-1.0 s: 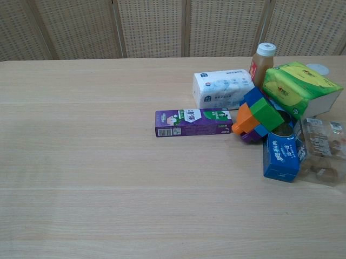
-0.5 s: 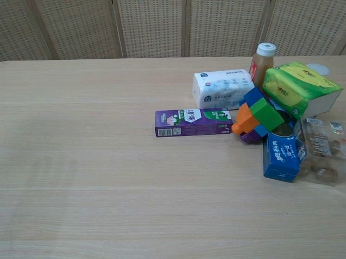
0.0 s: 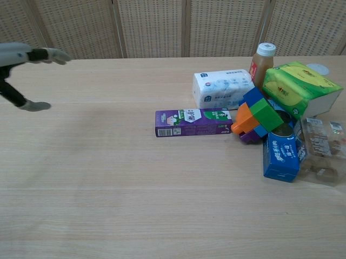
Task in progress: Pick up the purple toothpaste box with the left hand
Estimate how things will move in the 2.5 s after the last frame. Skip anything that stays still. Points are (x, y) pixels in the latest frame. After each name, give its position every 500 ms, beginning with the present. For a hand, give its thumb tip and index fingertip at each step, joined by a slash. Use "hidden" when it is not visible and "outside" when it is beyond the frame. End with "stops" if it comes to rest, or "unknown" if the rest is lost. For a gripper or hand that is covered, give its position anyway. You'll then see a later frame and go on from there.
purple toothpaste box: (194, 122) (194, 122) (194, 122) (195, 125) (177, 100) (85, 10)
left robot hand: (50, 106)/(70, 59) (130, 122)/(146, 82) (168, 132)/(179, 97) (182, 135)/(188, 114) (162, 112)/(168, 89) (68, 31)/(70, 0)

